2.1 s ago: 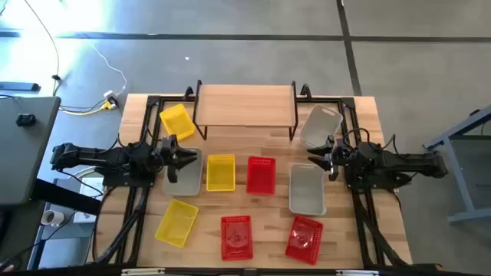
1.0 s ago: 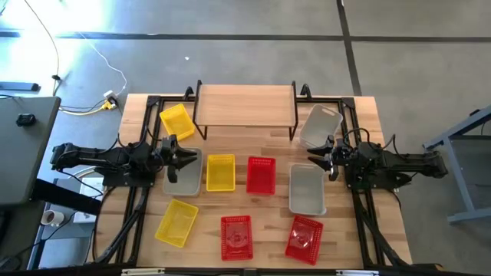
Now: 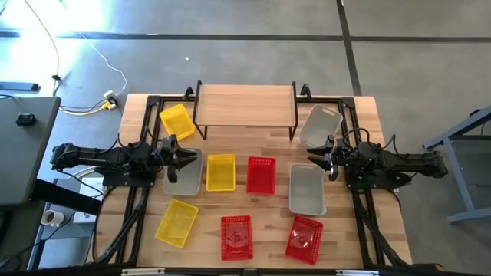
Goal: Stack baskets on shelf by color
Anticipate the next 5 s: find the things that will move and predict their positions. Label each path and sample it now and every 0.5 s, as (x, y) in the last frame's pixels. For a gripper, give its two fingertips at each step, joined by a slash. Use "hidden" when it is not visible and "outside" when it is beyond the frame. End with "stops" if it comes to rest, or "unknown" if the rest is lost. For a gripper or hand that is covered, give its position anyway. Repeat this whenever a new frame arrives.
red plastic basket: (261, 176) (261, 176) (261, 176) (261, 176) (261, 176) (261, 176) (261, 176) (261, 176) (261, 176) (261, 179) (265, 142)
robot's right gripper: (307, 157)/(307, 151) (307, 157)/(307, 151) (309, 150)/(309, 146) (321, 133)/(320, 129) (297, 143)/(297, 137) (271, 169)/(270, 161) (264, 191)/(263, 183) (265, 198)/(264, 191) (265, 195)/(265, 194) (265, 195)/(265, 195) (268, 160)/(268, 160)

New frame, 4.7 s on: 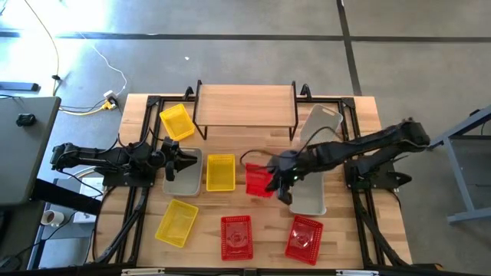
red plastic basket: (260, 180) (268, 117) (273, 109) (279, 101) stops
robot's left gripper: (197, 159)/(197, 162) (197, 159)/(197, 161) (197, 159)/(197, 161) (197, 159)/(197, 161) (197, 159)/(197, 161) (197, 159)/(197, 161) (197, 159)/(197, 161) (197, 160)/(197, 162) (193, 154)/(193, 157) (186, 162)/(186, 166) (182, 178)/(181, 183)
robot's right gripper: (265, 188)/(265, 188) (275, 135)/(275, 135) (286, 107)/(286, 107) (282, 117)/(282, 117) (283, 120)/(283, 120) (284, 119)/(284, 119) (284, 120)/(284, 116) (283, 117)/(283, 113) (279, 120)/(280, 116) (276, 125)/(277, 121) (279, 132)/(281, 128)

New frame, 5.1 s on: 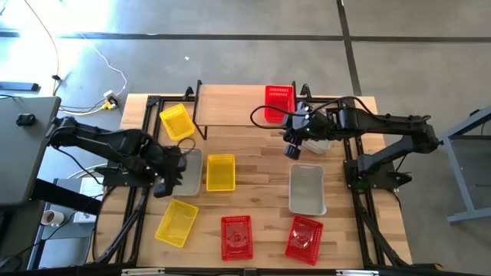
gray plastic basket: (183, 171) (183, 171) (183, 171) (183, 171) (183, 168) (188, 153) (194, 111) (199, 88) (204, 90) (209, 92) (211, 94)
robot's left gripper: (182, 180)/(181, 185) (183, 189)/(181, 196) (186, 190)/(185, 197) (186, 193)/(186, 196) (187, 193)/(187, 193) (186, 186)/(186, 186) (196, 143)/(196, 143) (210, 108)/(210, 108) (215, 114)/(215, 114) (215, 118)/(215, 118) (216, 123)/(216, 123)

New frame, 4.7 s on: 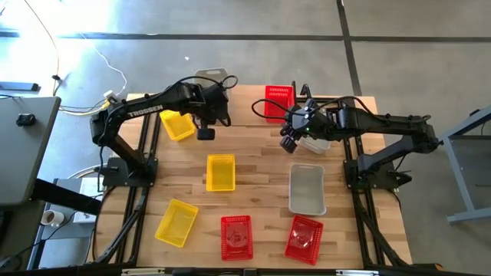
robot's left gripper: (214, 119)/(214, 119) (216, 123)/(216, 123) (217, 123)/(216, 125) (217, 112)/(217, 119) (212, 106)/(213, 114) (204, 125)/(204, 133) (199, 142)/(200, 149) stops
robot's right gripper: (282, 125)/(284, 121) (282, 125)/(284, 121) (284, 126)/(286, 122) (284, 126)/(286, 122) (278, 131)/(280, 128) (251, 147)/(253, 143) (228, 171)/(228, 167) (224, 182)/(224, 177) (225, 193)/(224, 186) (227, 192)/(227, 185) (230, 189)/(230, 188)

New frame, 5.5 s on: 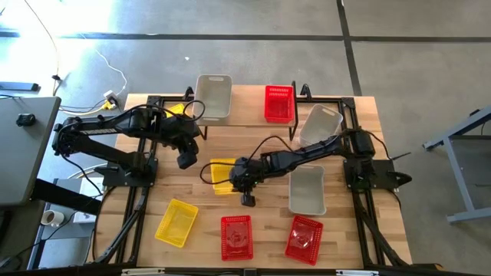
yellow plastic basket: (226, 176) (231, 173) (236, 148) (241, 110) (250, 92) (247, 100) stops
robot's right gripper: (232, 191)/(232, 191) (239, 188)/(239, 188) (243, 167)/(243, 167) (244, 133)/(244, 133) (252, 114)/(252, 114) (251, 119)/(251, 119) (252, 120)/(252, 120) (252, 120)/(252, 118) (251, 120)/(251, 116) (250, 119)/(250, 115) (256, 128)/(257, 124)

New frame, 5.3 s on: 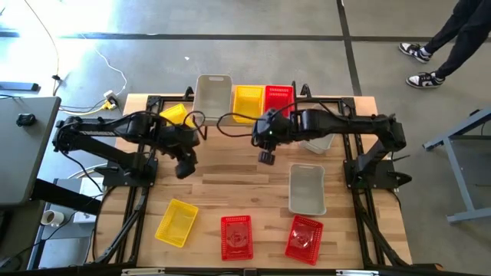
yellow plastic basket: (176, 222) (176, 222) (176, 222) (176, 222) (176, 222) (176, 222) (178, 223) (183, 221) (199, 203) (214, 185) (227, 170)
robot's left gripper: (195, 155)/(197, 164) (184, 188)/(182, 198) (172, 200)/(174, 209) (169, 202)/(175, 208) (161, 202)/(168, 208) (163, 206)/(169, 212) (166, 214)/(170, 216) (176, 216)/(176, 216) (193, 199)/(193, 199) (206, 177)/(206, 177) (219, 166)/(219, 166)
robot's right gripper: (256, 142)/(256, 138) (254, 160)/(256, 156) (255, 168)/(257, 165) (256, 174)/(257, 170) (256, 174)/(257, 170) (256, 173)/(257, 169) (256, 173)/(256, 169) (250, 182)/(251, 178) (245, 200)/(244, 196) (239, 211)/(237, 206) (237, 200)/(233, 192)

